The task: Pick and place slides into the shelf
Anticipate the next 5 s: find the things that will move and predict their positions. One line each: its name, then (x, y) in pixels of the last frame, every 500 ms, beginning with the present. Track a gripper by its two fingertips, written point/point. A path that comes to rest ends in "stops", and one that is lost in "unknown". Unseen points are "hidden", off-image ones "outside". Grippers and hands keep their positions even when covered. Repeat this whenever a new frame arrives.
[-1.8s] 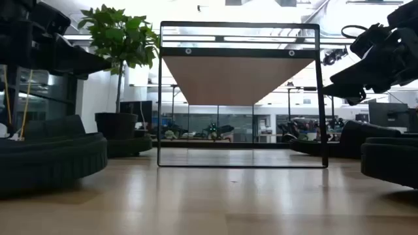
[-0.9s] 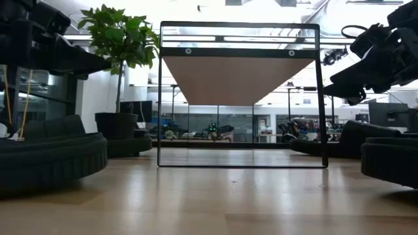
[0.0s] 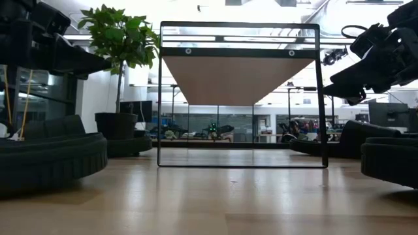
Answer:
left gripper: (112, 63)/(110, 67) (112, 63)/(110, 67) (112, 63)/(110, 67) (112, 63)/(110, 67) (112, 63)/(110, 67) (112, 63)/(110, 67) (112, 63)/(110, 67) (112, 63)/(110, 67) (112, 63)/(110, 67) (112, 63)/(111, 67) (108, 34)/(109, 38)
right gripper: (330, 78)/(321, 90) (330, 78)/(321, 90) (330, 78)/(321, 90) (330, 78)/(321, 90) (330, 78)/(321, 90) (330, 78)/(321, 90) (330, 78)/(321, 90) (342, 72)/(326, 87) (340, 73)/(326, 90) (338, 74)/(325, 91) (329, 66)/(322, 81)

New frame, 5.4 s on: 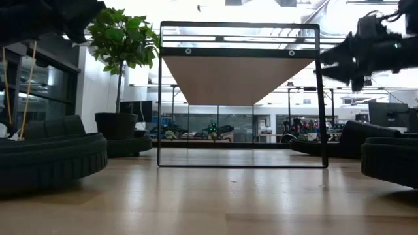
left gripper: (103, 2)/(106, 7) (104, 2)/(108, 8) (106, 2)/(111, 12) (108, 8)/(114, 22) (108, 9)/(114, 22) (108, 9)/(114, 22) (108, 9)/(114, 22) (108, 12)/(113, 24) (108, 14)/(113, 27) stops
right gripper: (318, 57)/(319, 71) (319, 28)/(319, 43) (321, 36)/(321, 47) (324, 48)/(324, 57) (327, 52)/(326, 62) (335, 60)/(335, 66) (343, 67)/(344, 71) (354, 67)/(358, 69) (363, 62)/(368, 65) outside outside

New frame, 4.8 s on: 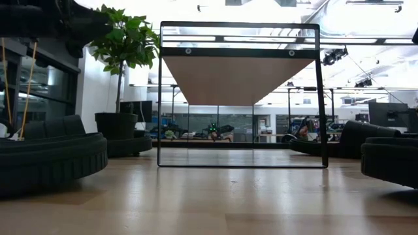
black slide sandal: (400, 161) (400, 161) (400, 161) (400, 161) (400, 161) (400, 161) (395, 160) (389, 154) (383, 147) (376, 131) (359, 80)

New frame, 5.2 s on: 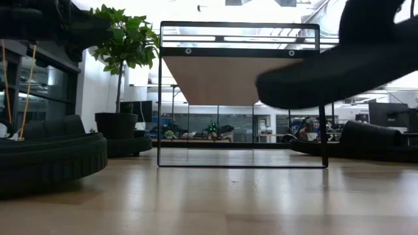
black slide sandal: (353, 60) (287, 8) (234, 2) (221, 2) (229, 5) (238, 14) (246, 28) (248, 33) (243, 39) (240, 38) (238, 38)
wooden shelf with black metal frame: (238, 91) (238, 91) (238, 91) (238, 91) (238, 91) (238, 91) (238, 91) (238, 91) (234, 91) (230, 91) (227, 91)
left gripper: (112, 21)/(113, 35) (111, 22)/(113, 35) (111, 22)/(113, 35) (111, 22)/(113, 35) (111, 23)/(113, 36) (111, 25)/(114, 37) (111, 25)/(114, 37) (111, 25)/(114, 37) (111, 26)/(114, 38) (110, 30)/(114, 41) (109, 34)/(114, 44)
right gripper: outside outside outside outside outside (266, 0)/(271, 0) (270, 2)/(275, 9) (273, 6)/(278, 14) (272, 18)/(278, 23) stops

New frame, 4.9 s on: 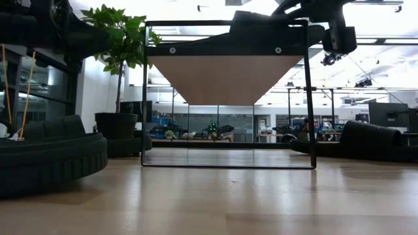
right gripper: (268, 18)/(276, 23) (268, 18)/(276, 23) (266, 19)/(273, 24) (265, 19)/(273, 24) (265, 19)/(272, 24) (265, 19)/(272, 24) (265, 19)/(272, 25) (265, 19)/(273, 26) (265, 13)/(277, 30) (262, 5)/(282, 35) (267, 1)/(284, 37)

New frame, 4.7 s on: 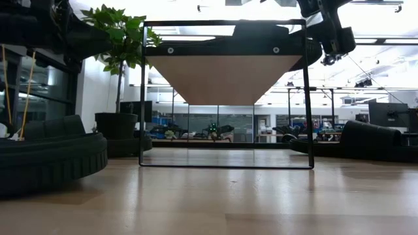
left gripper: (109, 35)/(114, 45) (109, 35)/(114, 45) (109, 35)/(114, 46) (109, 35)/(114, 46) (109, 35)/(114, 46) (109, 36)/(114, 46) (108, 37)/(114, 48) (95, 26)/(103, 40) (89, 21)/(99, 37) (93, 26)/(102, 42) (93, 31)/(103, 46)
right gripper: (260, 2)/(283, 37) (271, 1)/(284, 37) (283, 0)/(285, 37) (293, 0)/(286, 18) (306, 0)/(302, 21) (308, 1)/(308, 31) (300, 3)/(303, 31) (292, 1)/(293, 19) (283, 0)/(283, 7) (285, 6)/(283, 12) (295, 15)/(291, 31)

